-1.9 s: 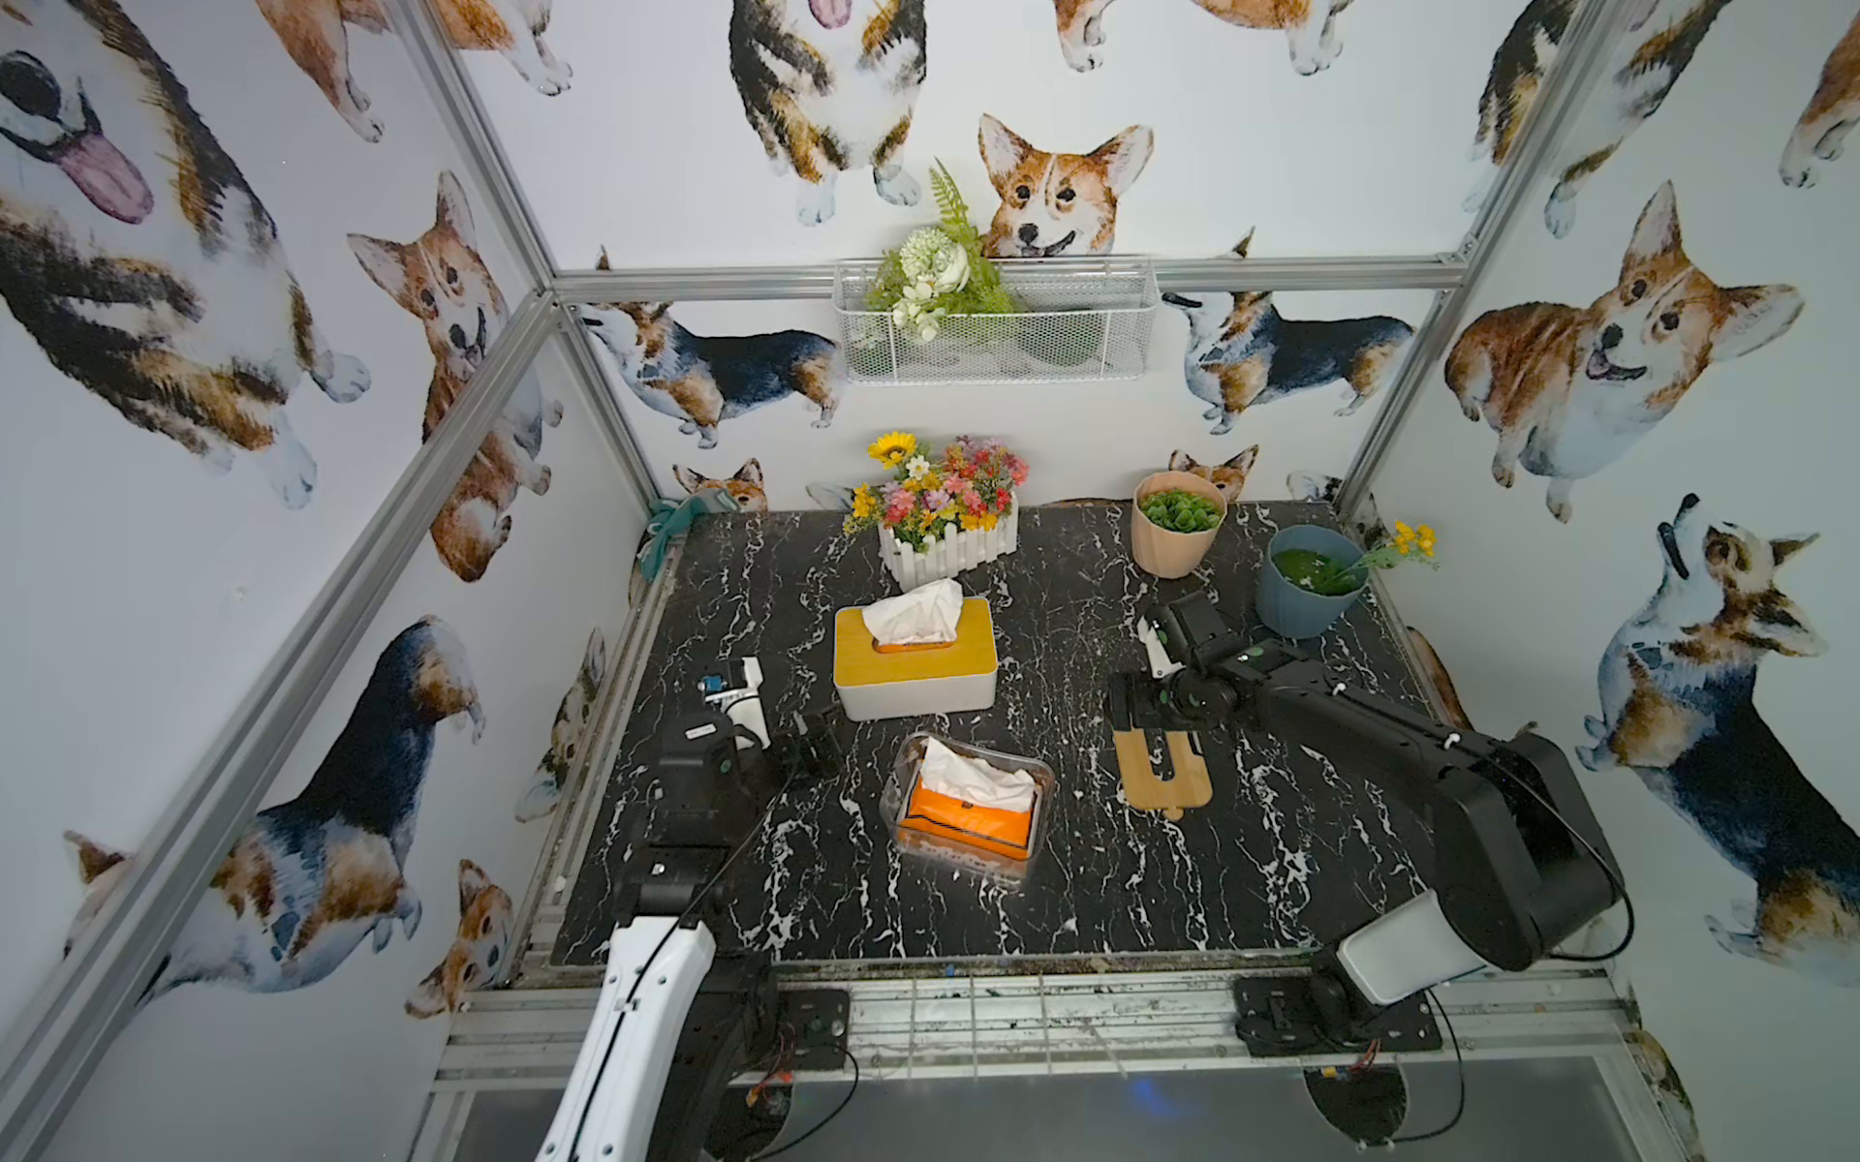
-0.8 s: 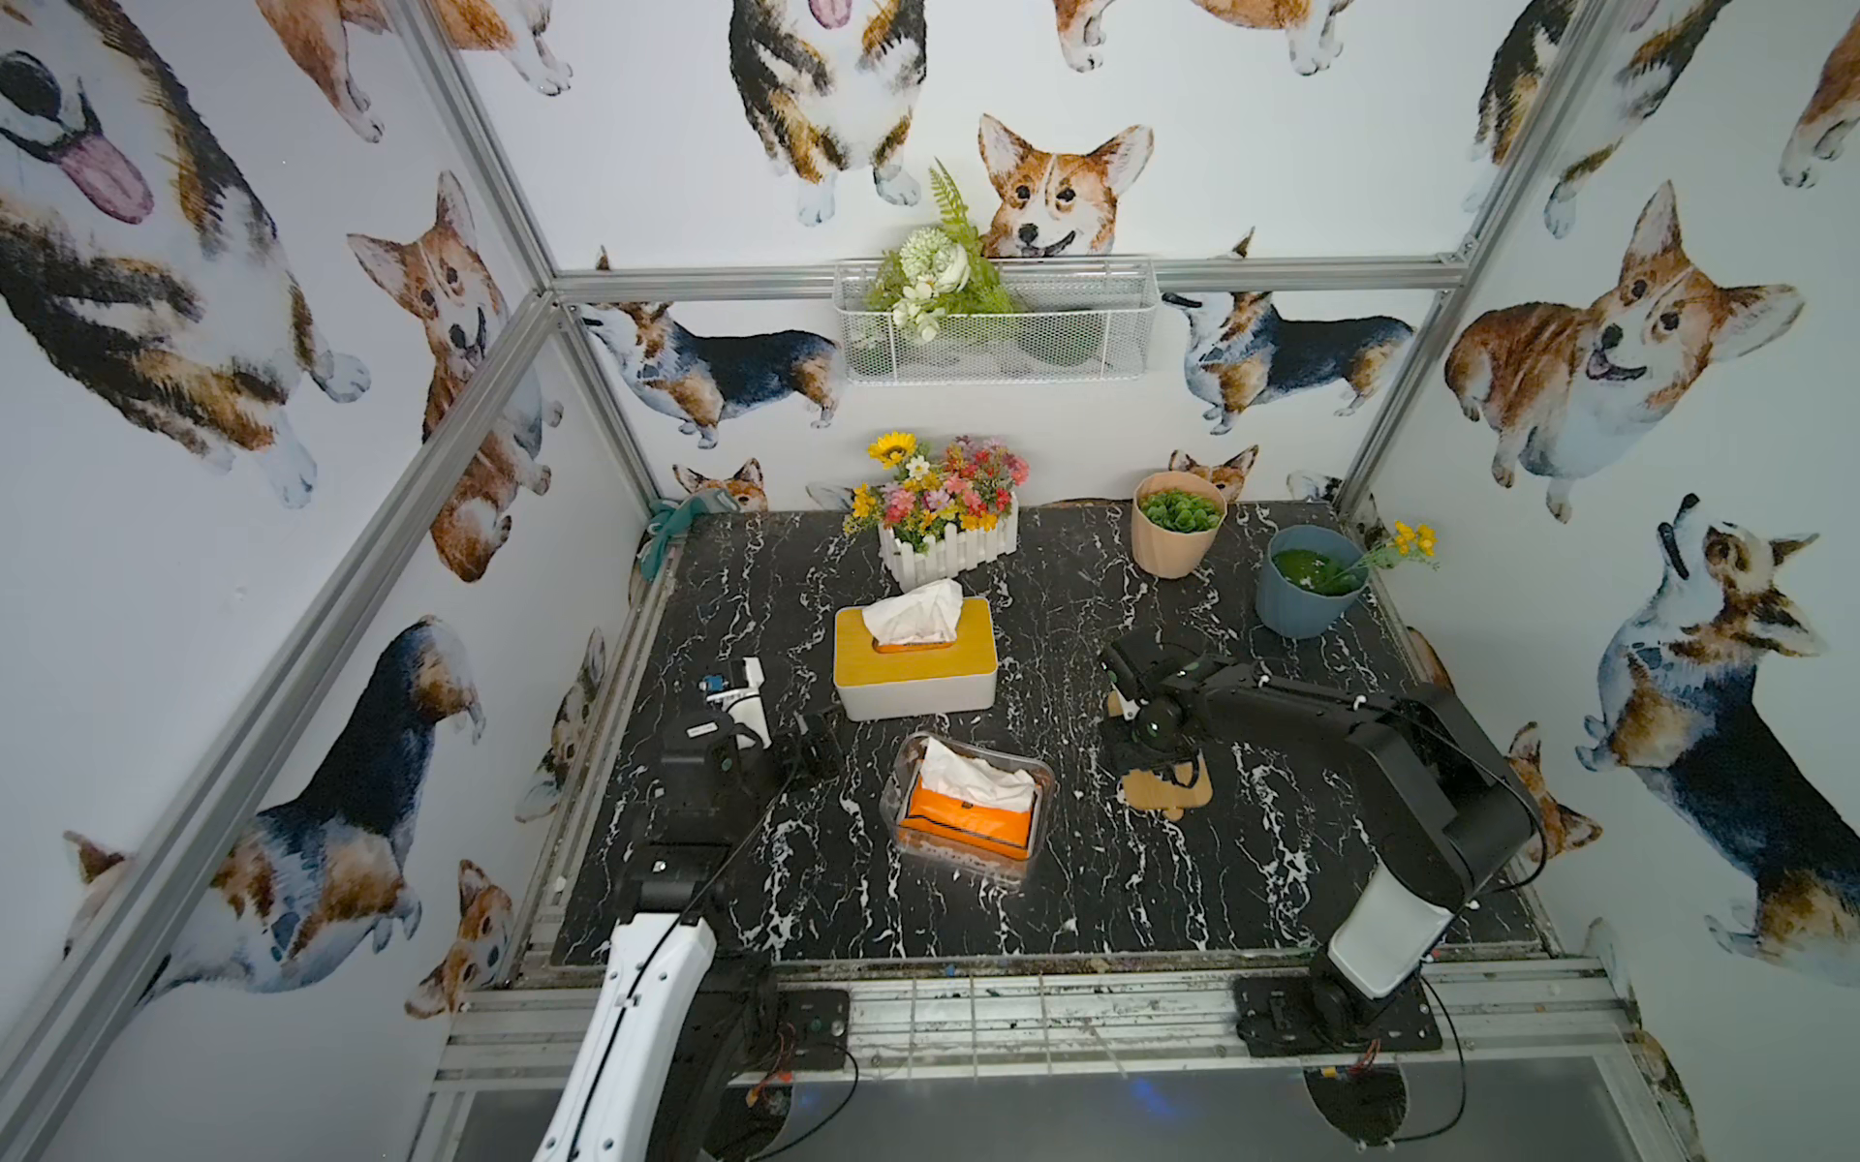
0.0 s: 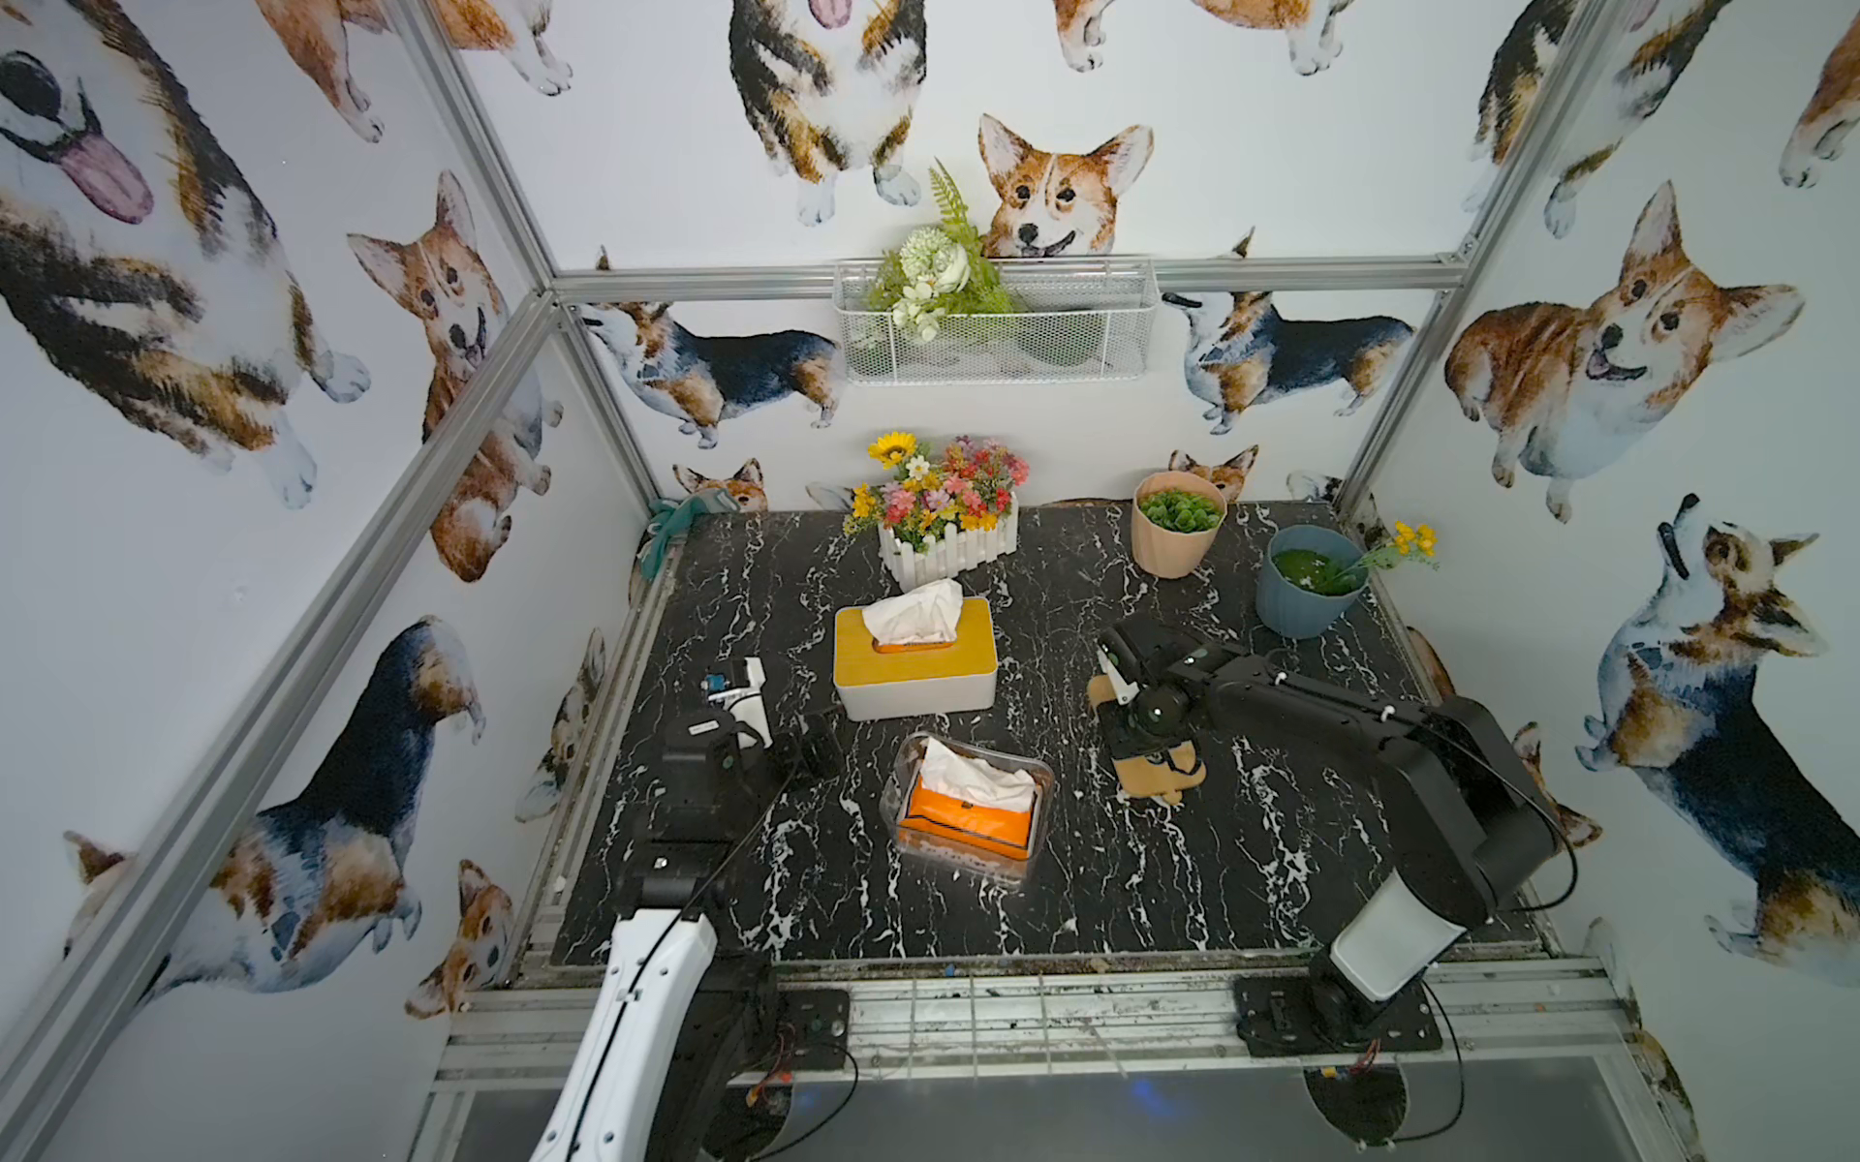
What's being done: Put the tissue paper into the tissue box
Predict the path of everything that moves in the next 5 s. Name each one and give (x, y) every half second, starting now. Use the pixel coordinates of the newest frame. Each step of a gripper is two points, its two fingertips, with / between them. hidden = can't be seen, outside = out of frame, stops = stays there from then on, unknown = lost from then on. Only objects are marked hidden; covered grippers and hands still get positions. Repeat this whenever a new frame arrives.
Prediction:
slotted wooden lid: (1145, 735) (1051, 689) (1012, 754) (997, 779) (982, 781) (982, 781) (989, 761) (993, 748) stops
robot's left gripper: (779, 729)/(844, 713) (780, 729)/(845, 713) (832, 725)/(876, 716) (885, 732)/(899, 726) (933, 753)/(940, 750) (943, 749)/(945, 748) (927, 730)/(929, 729) (929, 718)/(930, 717) (930, 717)/(930, 716) (931, 723)/(932, 722) (927, 731)/(934, 725)
robot's right gripper: (1110, 740)/(1134, 735) (1046, 681)/(1067, 669) (990, 796)/(1002, 768) (1009, 825)/(1017, 795) (993, 838)/(1000, 806) (985, 819)/(990, 798) (1057, 743)/(1088, 714) (1083, 764)/(1092, 765) (1082, 763)/(1082, 769) (1064, 759)/(1063, 763) (1056, 749)/(1056, 750)

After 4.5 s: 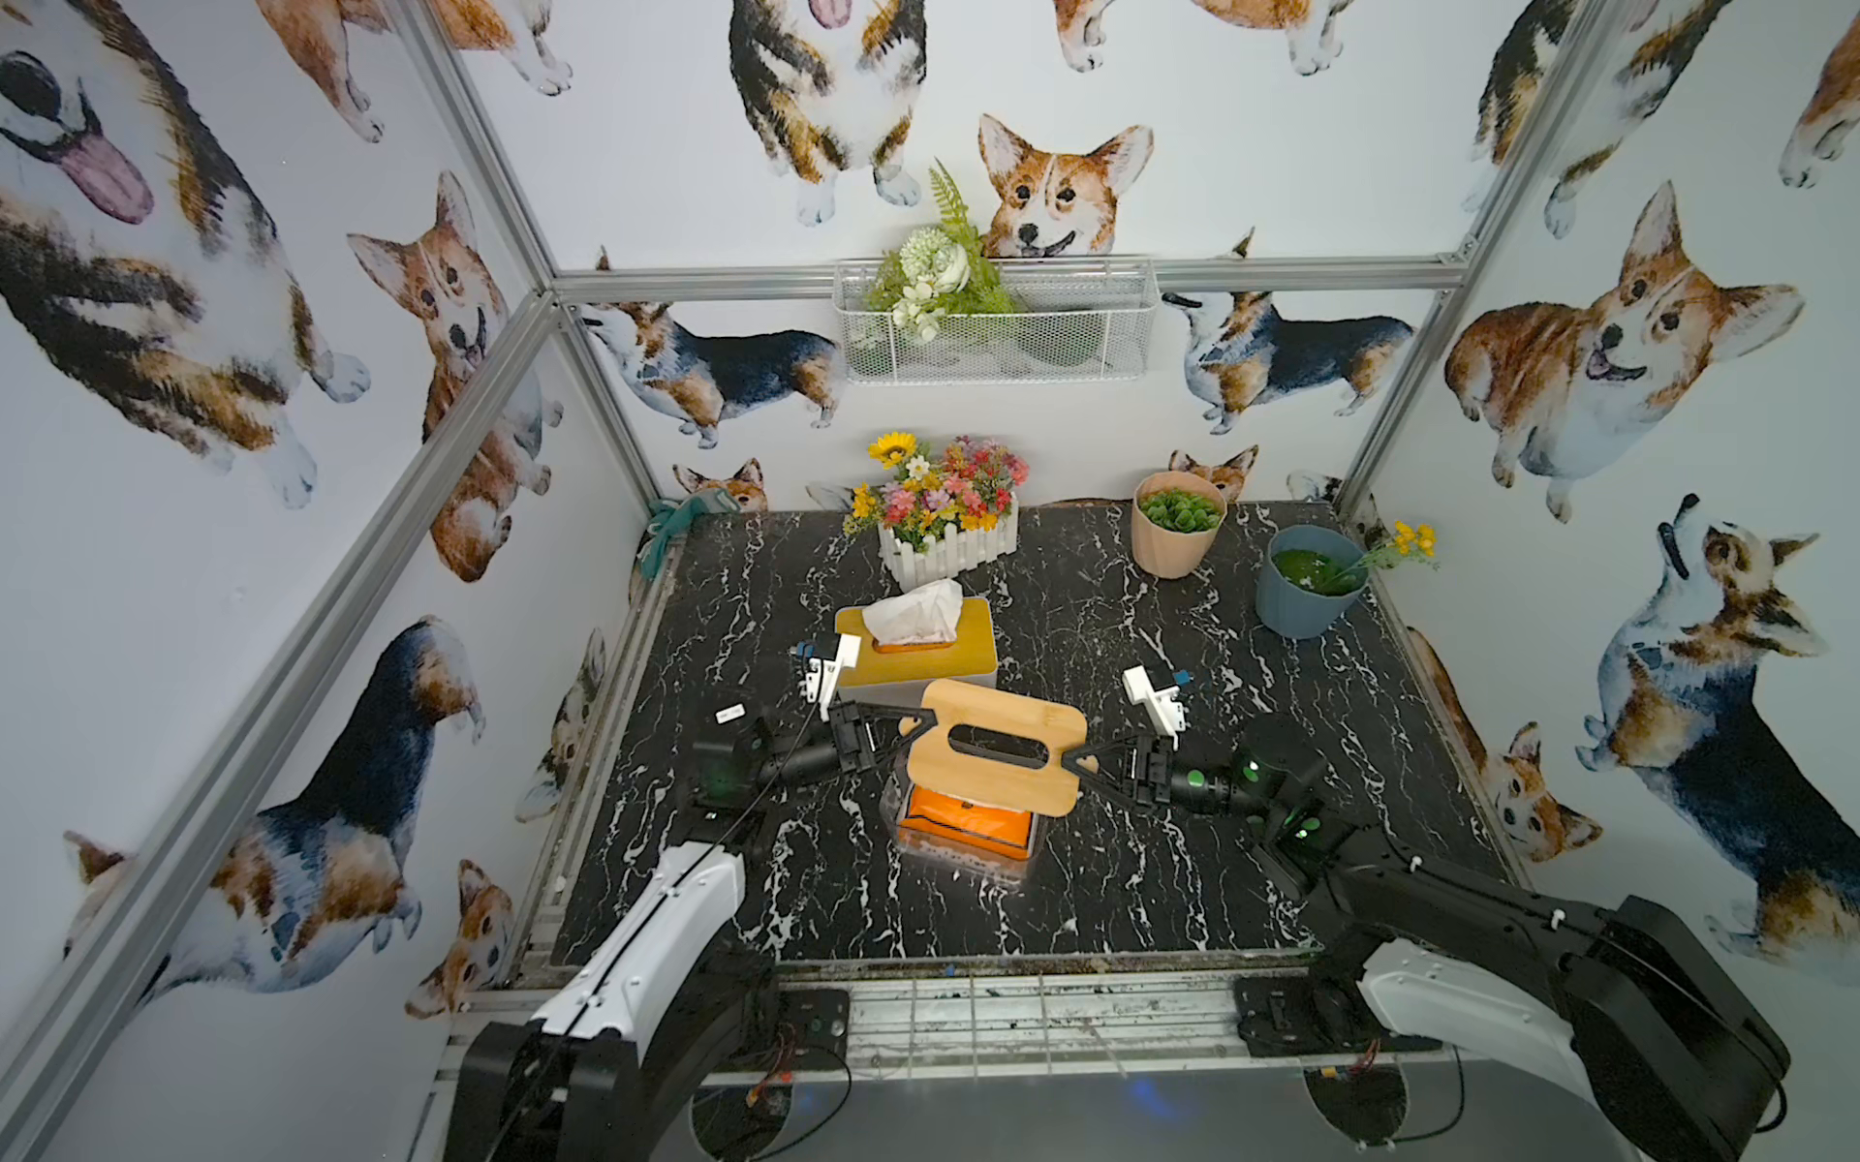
slotted wooden lid: (997, 747) (991, 744) (985, 732) (971, 744) (962, 755) (955, 743) (963, 759) (970, 769) (965, 773) (968, 781) (968, 788)
robot's left gripper: (931, 723)/(932, 722) (927, 731)/(934, 725) (899, 719)/(932, 710) (846, 712)/(898, 705) (846, 725)/(897, 715) (849, 728)/(899, 718) (853, 732)/(902, 722) (857, 743)/(905, 730) (869, 758)/(911, 739) (885, 765)/(921, 746) (895, 768)/(930, 751)
robot's right gripper: (1064, 759)/(1063, 763) (1056, 749)/(1056, 750) (1048, 739)/(1048, 740) (1030, 746)/(1030, 748) (1019, 758)/(1020, 761) (1007, 746)/(1007, 749) (1018, 766)/(1019, 769) (1027, 772)/(1027, 775) (1021, 780)/(1021, 783) (1025, 786)/(1025, 789) (1013, 799)/(1013, 801)

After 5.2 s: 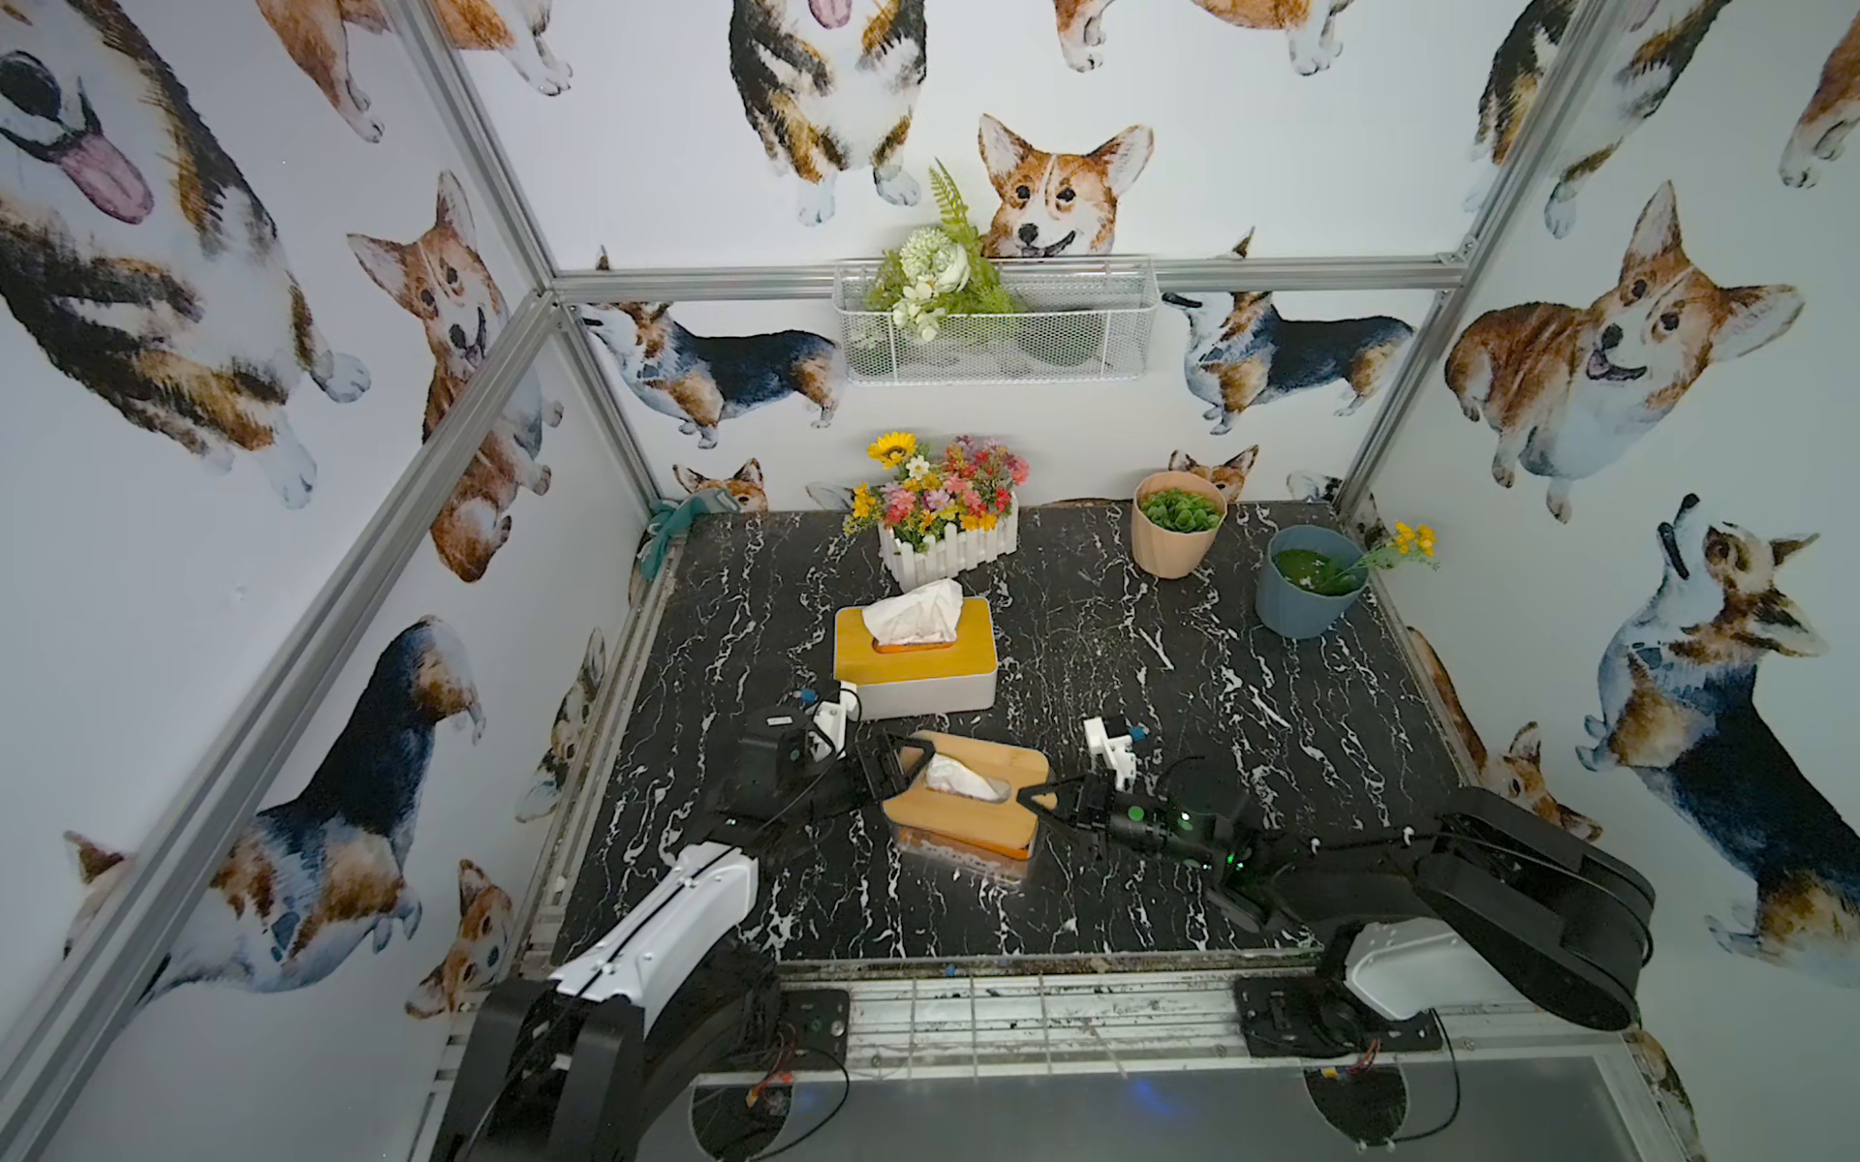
robot's right gripper: (1021, 795)/(1022, 797) (1014, 803)/(1016, 805) (1018, 804)/(1020, 806) (1015, 803)/(1016, 806) (999, 798)/(1005, 806) (1008, 797)/(1022, 806) (1045, 802)/(1068, 819) (1026, 801)/(1050, 825) (1016, 806)/(1035, 825) (1011, 820)/(1024, 834) (1009, 827)/(1017, 838)

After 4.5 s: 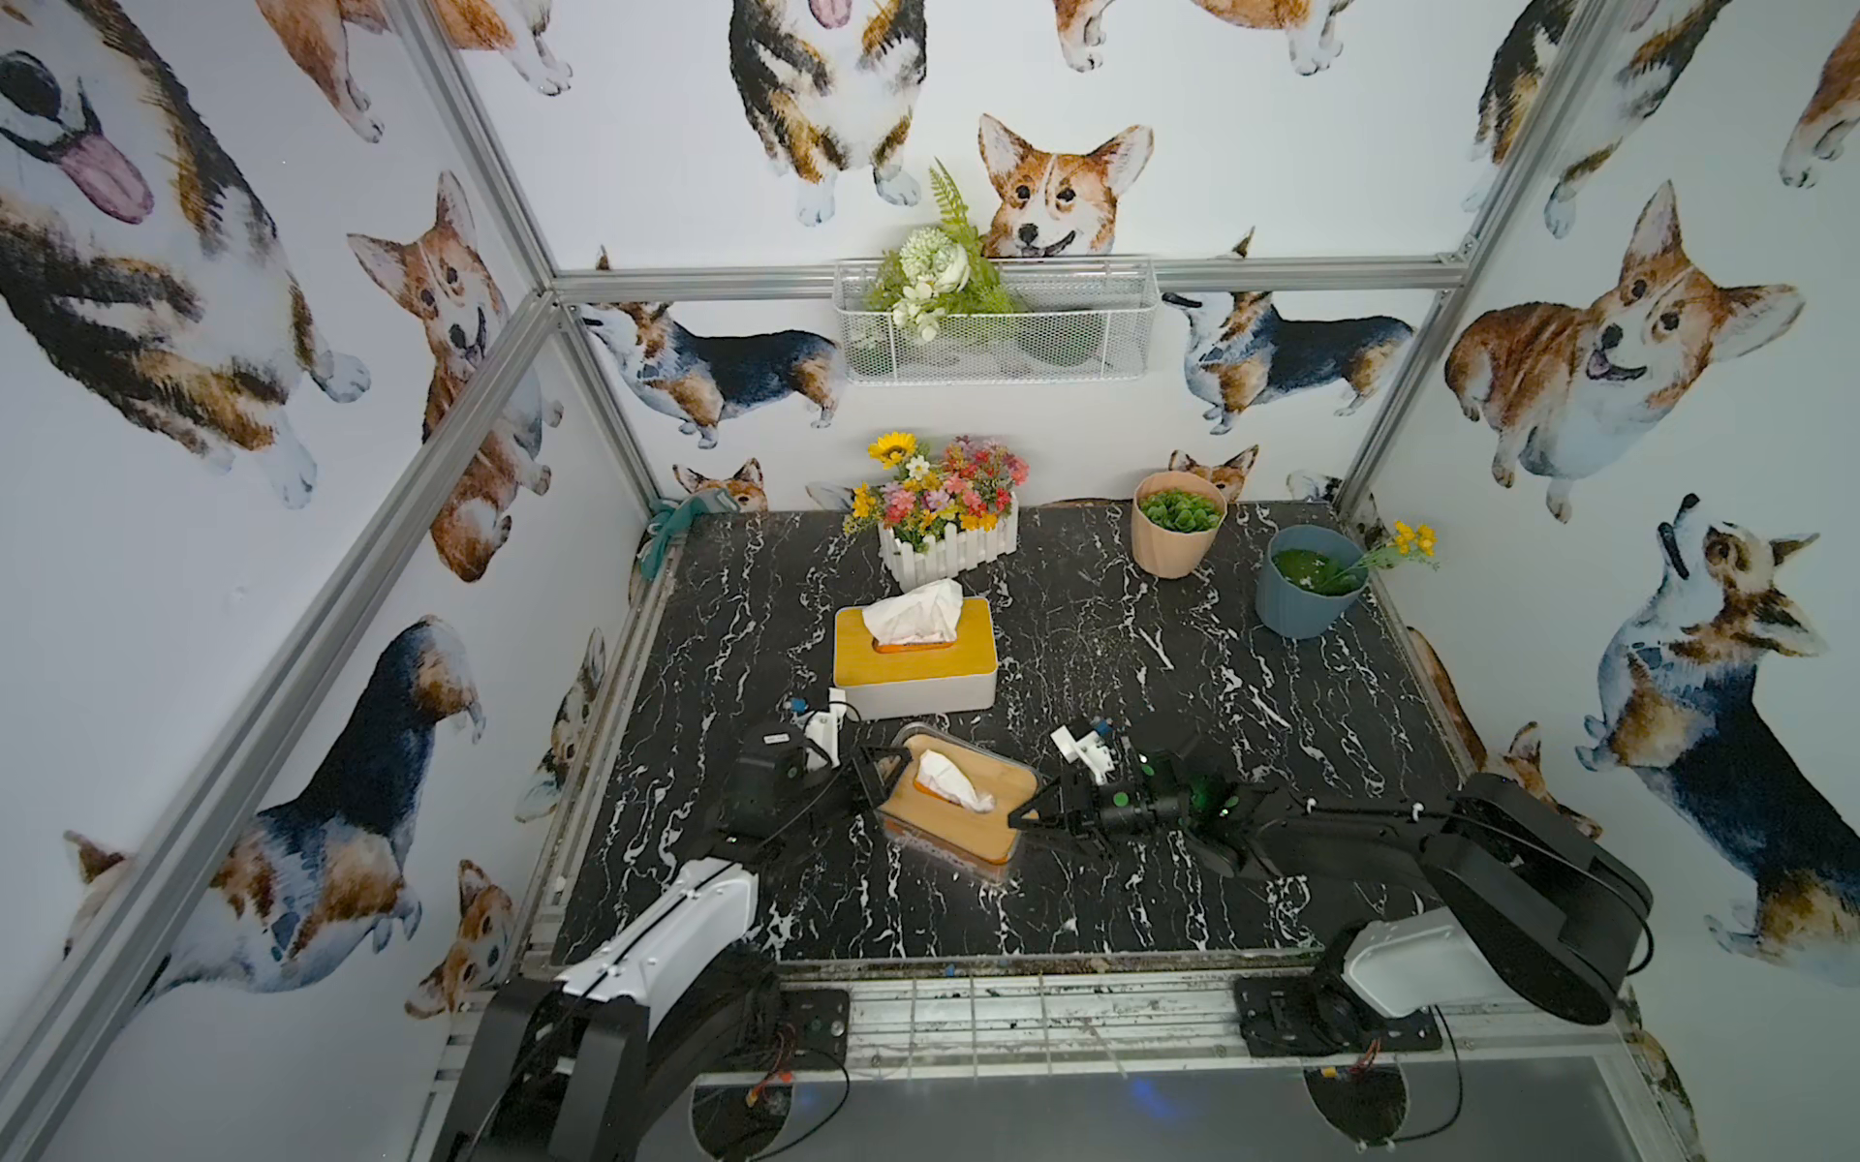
robot's left gripper: (896, 765)/(910, 759) (897, 759)/(910, 753) (891, 770)/(914, 761) (865, 752)/(909, 737) (838, 722)/(896, 713) (823, 736)/(882, 726) (821, 735)/(881, 726) (822, 737)/(881, 727) (839, 739)/(894, 731) stops
robot's right gripper: (1011, 820)/(1024, 834) (1009, 827)/(1017, 838) (1013, 810)/(1032, 825) (1027, 785)/(1056, 787) (957, 744)/(987, 723) (955, 775)/(967, 766) (952, 763)/(952, 763) (944, 755)/(969, 735) (1028, 797)/(1079, 770) (1024, 810)/(1070, 807) (990, 783)/(1028, 795)

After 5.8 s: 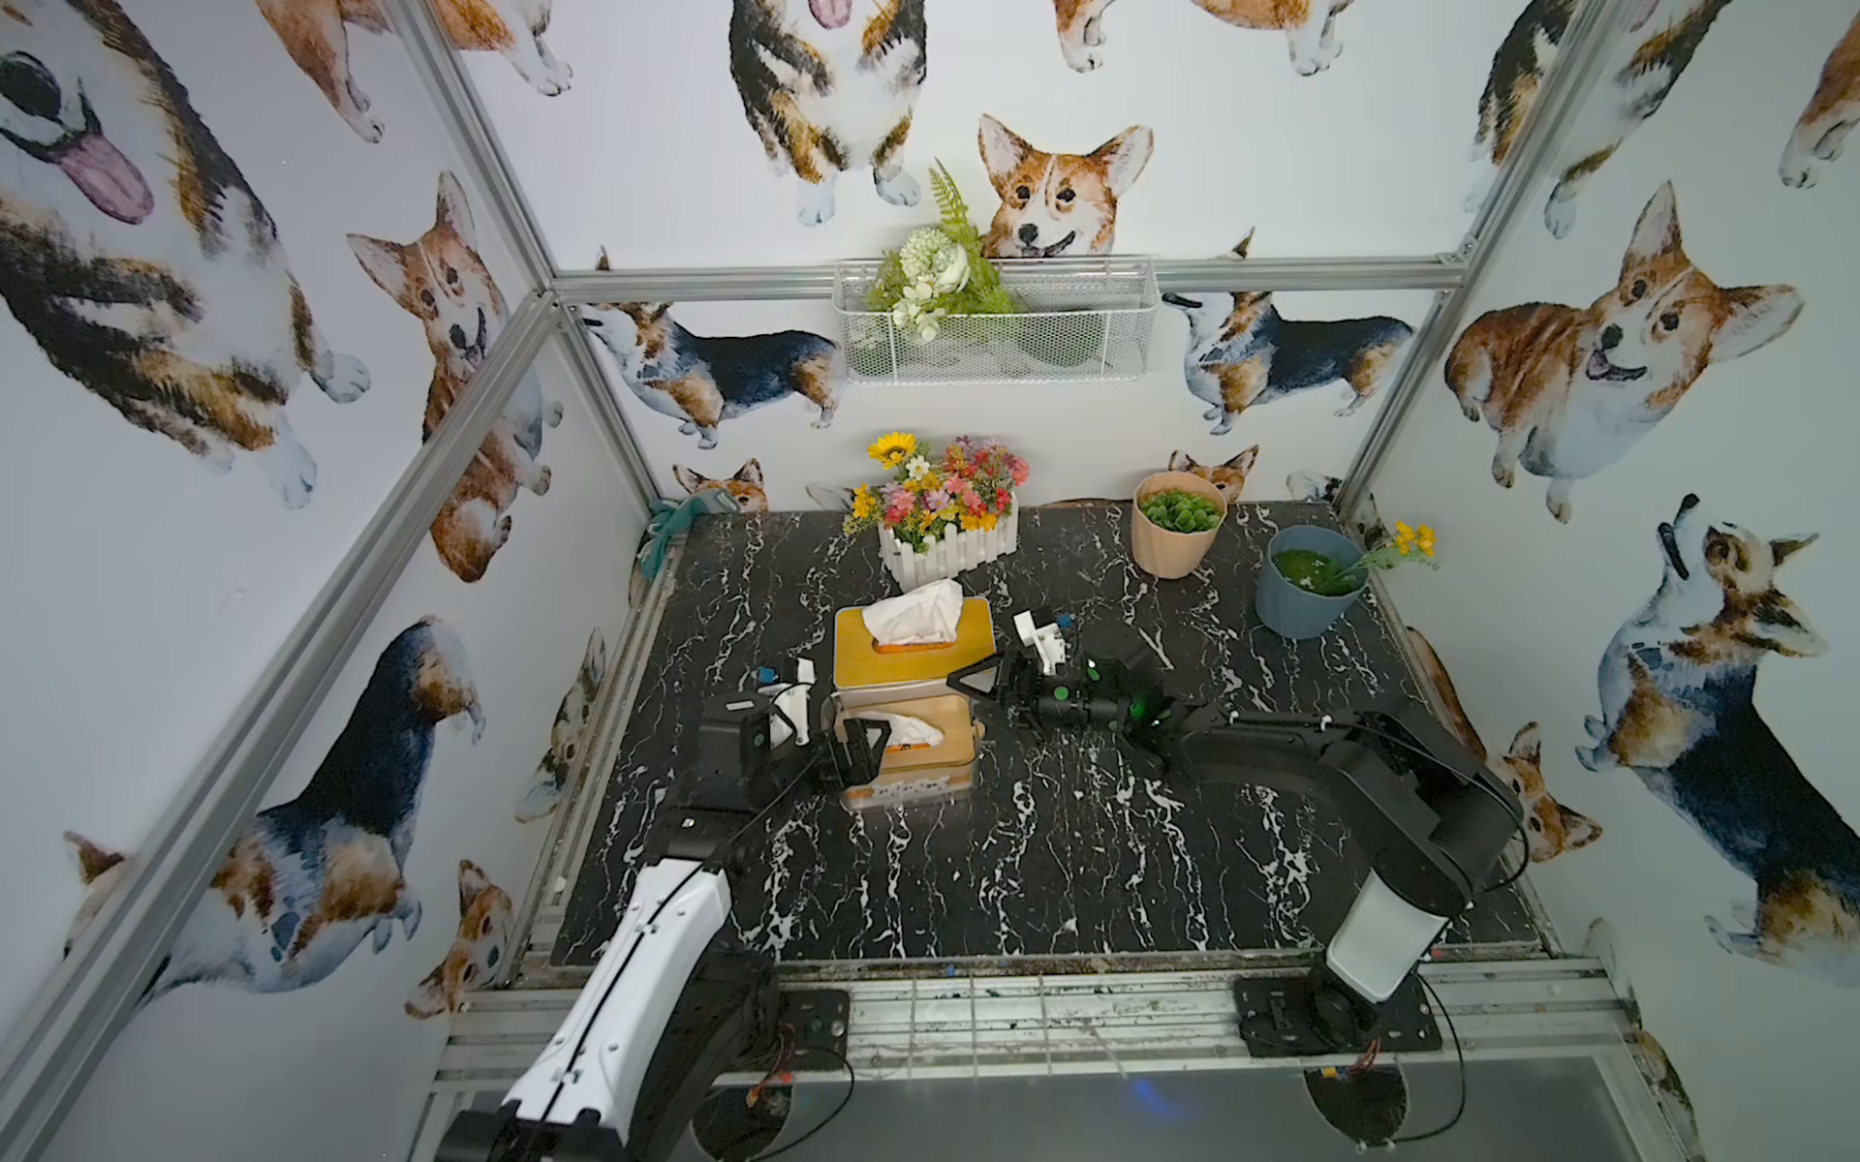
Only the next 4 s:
robot's left gripper: (831, 739)/(889, 730) (835, 751)/(889, 736) (841, 737)/(890, 717) (816, 697)/(874, 676) (723, 695)/(798, 672) (695, 721)/(769, 697) (714, 701)/(786, 683) (739, 667)/(810, 660) (746, 685)/(816, 679)
robot's right gripper: (950, 681)/(973, 707) (1045, 649)/(1068, 671) (1137, 654)/(1177, 664) (1199, 646)/(1259, 656) (1254, 662)/(1327, 680) (1246, 689)/(1321, 699) (1233, 685)/(1307, 687) stops

